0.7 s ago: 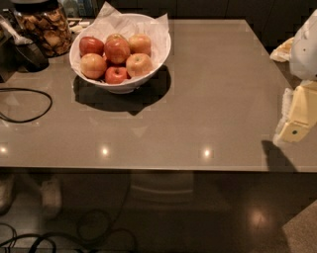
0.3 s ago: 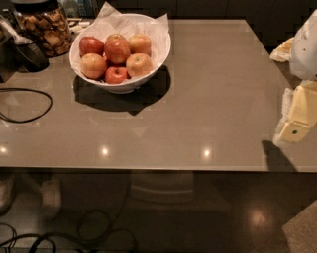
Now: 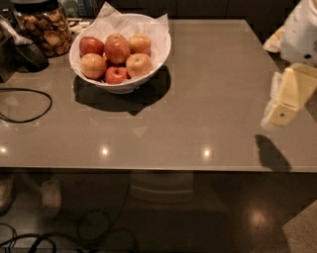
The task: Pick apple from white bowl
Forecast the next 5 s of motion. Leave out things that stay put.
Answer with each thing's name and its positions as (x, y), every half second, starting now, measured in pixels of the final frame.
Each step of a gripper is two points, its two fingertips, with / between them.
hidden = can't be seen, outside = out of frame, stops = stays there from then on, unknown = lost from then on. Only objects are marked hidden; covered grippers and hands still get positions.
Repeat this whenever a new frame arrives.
robot gripper: (266, 127)/(274, 97) (247, 102)/(254, 73) (230, 86)/(238, 58) (209, 72)/(217, 45) (187, 64)/(194, 39) (174, 62)/(181, 36) (165, 59)/(173, 34) (151, 59)/(158, 34) (139, 63)/(147, 40) (131, 69)/(141, 47) (128, 75)/(140, 52)

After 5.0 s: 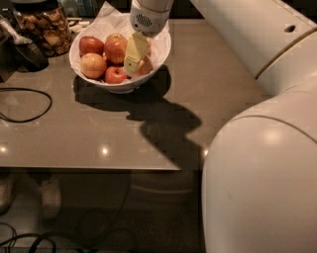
yellow-red apple: (139, 65) (139, 65) (139, 65) (139, 65) (139, 65) (139, 65) (139, 65) (140, 64) (144, 60) (145, 44) (140, 34)
robot gripper: (128, 75)/(140, 52) (128, 76)/(141, 54) (127, 77)/(142, 55) (127, 78)/(143, 57) (127, 79)/(145, 60) (128, 80)/(145, 62) (128, 80)/(145, 63) (129, 78)/(146, 61) (132, 70)/(149, 53) (132, 52)/(151, 36) (127, 41)/(147, 25)

